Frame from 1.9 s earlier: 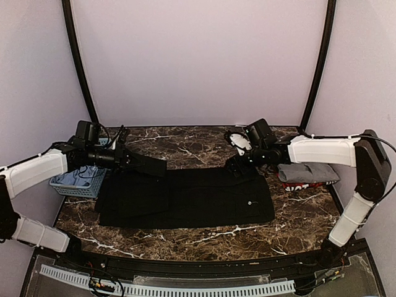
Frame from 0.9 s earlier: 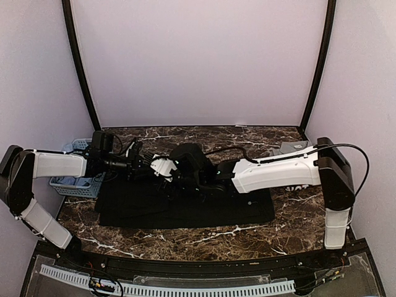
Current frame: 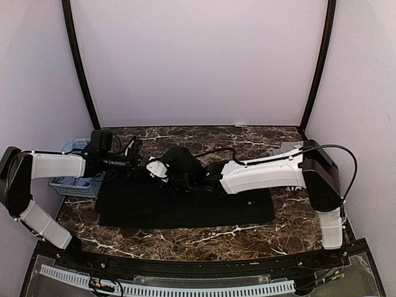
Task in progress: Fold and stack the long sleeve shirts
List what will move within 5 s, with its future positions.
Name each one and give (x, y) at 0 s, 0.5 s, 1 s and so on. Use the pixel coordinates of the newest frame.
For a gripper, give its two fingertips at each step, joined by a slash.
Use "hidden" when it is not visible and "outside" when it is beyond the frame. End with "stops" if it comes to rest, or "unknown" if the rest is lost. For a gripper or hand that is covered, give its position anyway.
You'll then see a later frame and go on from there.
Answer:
robot's left gripper: (156, 169)/(157, 168) (156, 171)/(157, 167) (146, 161)/(154, 153) (132, 162)/(146, 156) (135, 164)/(149, 159) (162, 172)/(173, 175) (169, 182)/(179, 192) (177, 188)/(180, 191) (182, 187)/(182, 187) stops
robot's right gripper: (159, 179)/(164, 170) (163, 176)/(163, 176) (165, 174)/(165, 174) (201, 174)/(202, 174) (202, 174)/(202, 174) (202, 172)/(202, 172) (202, 170)/(202, 170) (202, 172)/(202, 172) (203, 174)/(208, 173) (214, 176)/(224, 171) (213, 192)/(218, 187)

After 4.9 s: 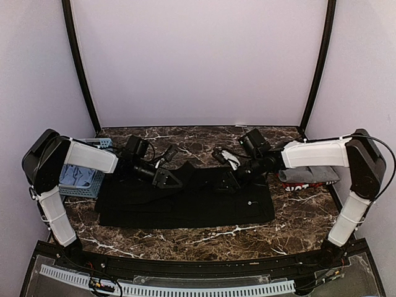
robot's left gripper: (181, 186)/(181, 186) (182, 188)/(182, 188) (176, 201)/(176, 201) (173, 206)/(173, 206) (173, 207)/(174, 207) (174, 206)/(174, 206) (173, 204)/(174, 204) (170, 196)/(175, 197) (170, 183)/(177, 184) (159, 165)/(170, 166) (152, 164)/(166, 165)
robot's right gripper: (214, 191)/(220, 186) (200, 187)/(209, 181) (196, 187)/(203, 182) (188, 183)/(196, 178) (190, 188)/(196, 183) (192, 190)/(194, 188) (201, 186)/(201, 186) (207, 175)/(207, 175) (217, 169)/(217, 169) (228, 167)/(228, 167) (241, 168)/(241, 168)

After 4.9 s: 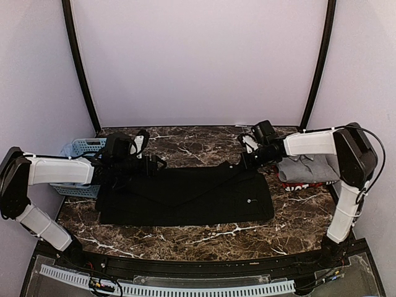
black long sleeve shirt: (186, 196) (186, 196) (187, 196) (187, 196) (187, 196) (189, 196) (190, 196) (191, 197) (192, 197) (198, 196) (201, 194)
robot's left gripper: (152, 163)/(166, 164) (153, 169)/(167, 170) (154, 180)/(168, 181) (153, 184)/(167, 185) (153, 188)/(167, 190) (159, 182)/(171, 183) (163, 193)/(174, 194) (159, 185)/(173, 185) (141, 192)/(157, 190) (142, 193)/(158, 191) (164, 166)/(179, 167)
robot's right gripper: (239, 167)/(239, 167) (249, 173)/(249, 173) (252, 173)/(252, 173) (254, 166)/(254, 166) (245, 177)/(254, 175) (222, 171)/(230, 169) (229, 170)/(236, 168) (238, 172)/(246, 170) (245, 182)/(254, 179) (245, 190)/(254, 188) (240, 209)/(249, 206)

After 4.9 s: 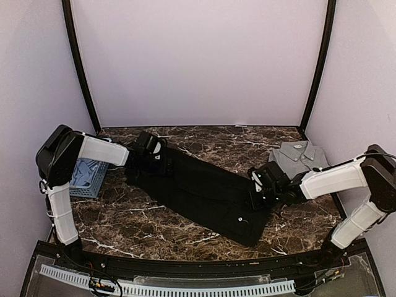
black long sleeve shirt: (201, 193) (199, 198) (199, 198) (200, 198) (204, 200) (210, 204) (211, 205) (211, 205) (212, 205) (221, 192) (223, 187)
robot's left gripper: (160, 172)/(175, 171) (169, 152)/(183, 154) (152, 158)/(167, 163) (146, 167)/(162, 170) (148, 161)/(162, 159) (160, 156)/(171, 153) (154, 153)/(168, 151) (130, 153)/(147, 150) (117, 160)/(139, 158) (124, 173)/(146, 172) (133, 174)/(154, 172)
robot's right gripper: (244, 203)/(253, 201) (225, 230)/(234, 224) (201, 181)/(211, 175) (195, 172)/(203, 167) (206, 181)/(214, 177) (214, 185)/(223, 183) (213, 182)/(224, 179) (191, 151)/(204, 147) (195, 157)/(206, 154) (217, 143)/(228, 144) (228, 142)/(242, 143)

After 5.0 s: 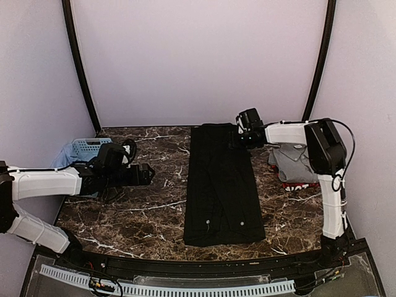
black long sleeve shirt: (223, 187) (223, 187) (223, 187) (223, 187) (219, 188) (220, 188) (222, 188) (216, 194) (212, 198) stops
robot's left gripper: (133, 174)/(154, 172) (144, 181)/(161, 178) (162, 194)/(176, 198) (171, 204)/(183, 215) (180, 217)/(189, 237) (185, 226)/(192, 247) (188, 235)/(189, 237) (178, 240)/(178, 240) (171, 236)/(171, 236) (172, 240)/(172, 240) (172, 244)/(172, 244)
robot's right gripper: (228, 143)/(241, 144) (241, 176)/(255, 172) (240, 223)/(254, 214) (239, 237)/(253, 228) (230, 243)/(243, 234) (229, 238)/(243, 229) (235, 232)/(249, 224) (233, 245)/(247, 232) (229, 259)/(241, 242) (233, 258)/(242, 245) (237, 253)/(237, 253)

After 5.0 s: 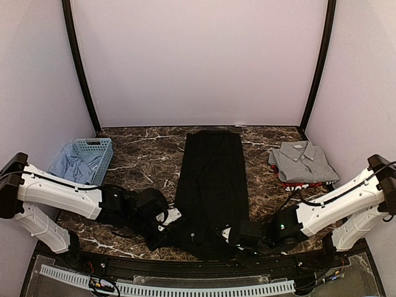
black long sleeve shirt: (212, 199) (213, 209) (213, 191) (213, 182) (212, 185) (212, 185) (212, 185) (212, 185) (214, 187) (209, 195) (209, 196)
robot's left gripper: (172, 244)/(172, 245) (169, 256)/(169, 256) (179, 205)/(179, 206) (182, 179)/(183, 179) (180, 171)/(189, 171) (165, 171)/(176, 171) (168, 185)/(179, 186) (186, 201)/(196, 204) (188, 208)/(201, 215) (174, 214)/(189, 223) (169, 204)/(189, 215)
robot's right gripper: (237, 254)/(237, 254) (236, 268)/(236, 268) (236, 208)/(236, 208) (240, 180)/(240, 180) (241, 177)/(249, 174) (224, 202)/(238, 189) (221, 209)/(236, 196) (217, 216)/(231, 205) (224, 225)/(238, 215) (224, 244)/(238, 230) (211, 249)/(225, 230)

